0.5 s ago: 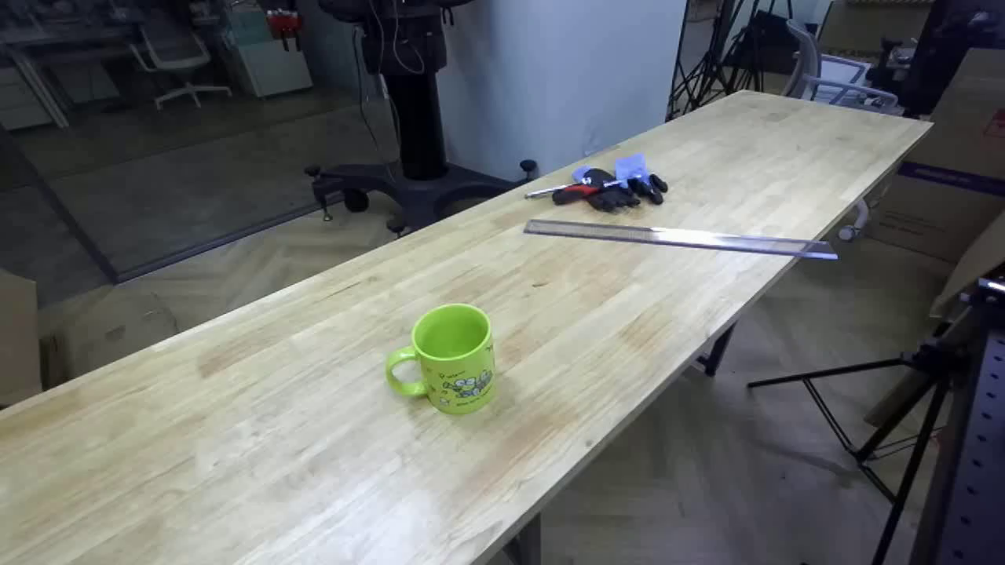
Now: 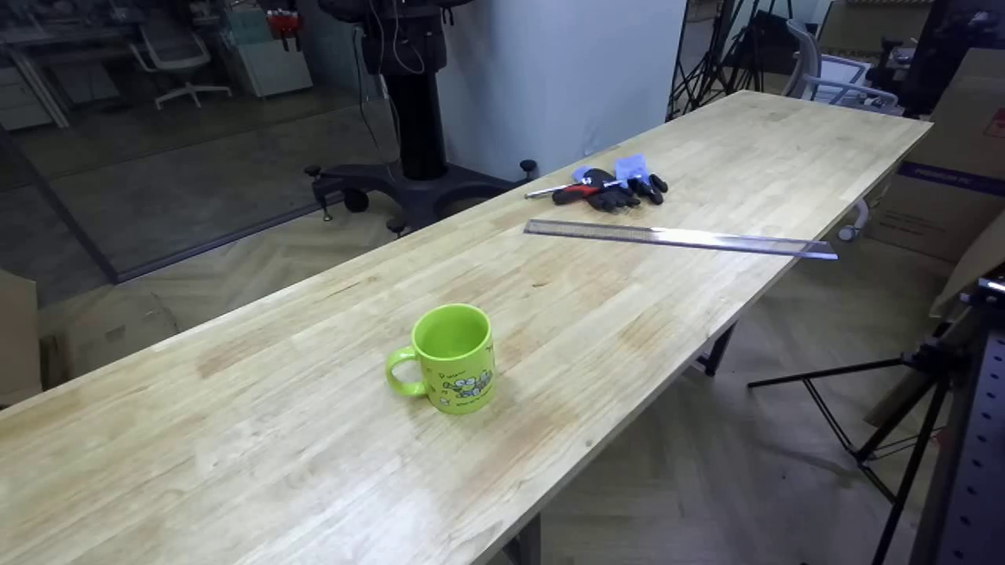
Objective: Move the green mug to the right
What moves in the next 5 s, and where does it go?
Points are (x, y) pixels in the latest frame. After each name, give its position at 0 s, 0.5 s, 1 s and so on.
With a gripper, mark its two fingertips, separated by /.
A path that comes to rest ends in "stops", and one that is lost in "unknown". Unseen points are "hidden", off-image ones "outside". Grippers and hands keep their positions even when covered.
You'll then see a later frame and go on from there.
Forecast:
gripper: outside outside outside (772, 72)/(720, 80) (653, 153)/(595, 173) (641, 170)/(584, 192) (587, 219)/(535, 252) (552, 248)/(508, 293) (548, 252)/(513, 298) (525, 265)/(494, 313) (502, 276)/(475, 322)

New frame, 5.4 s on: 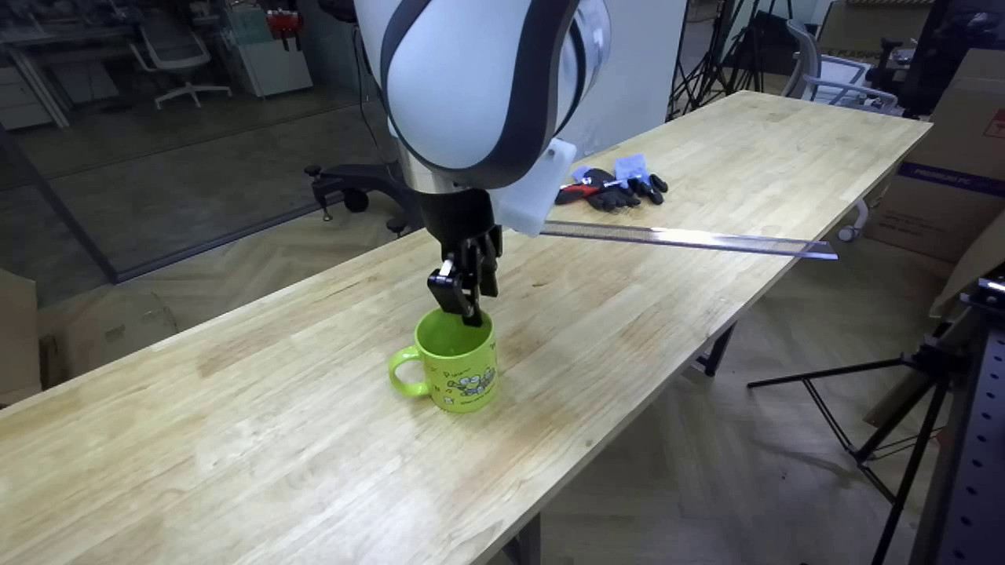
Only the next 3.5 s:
green mug: (451, 359) (459, 354) (474, 347) (525, 322) (556, 307) stops
gripper: (486, 295)/(471, 323) (474, 313)/(472, 318) (487, 310)/(484, 315) (547, 285)/(544, 289) (583, 275)/(580, 278) (598, 265)/(583, 278) (613, 230)/(580, 259) (619, 222)/(582, 254)

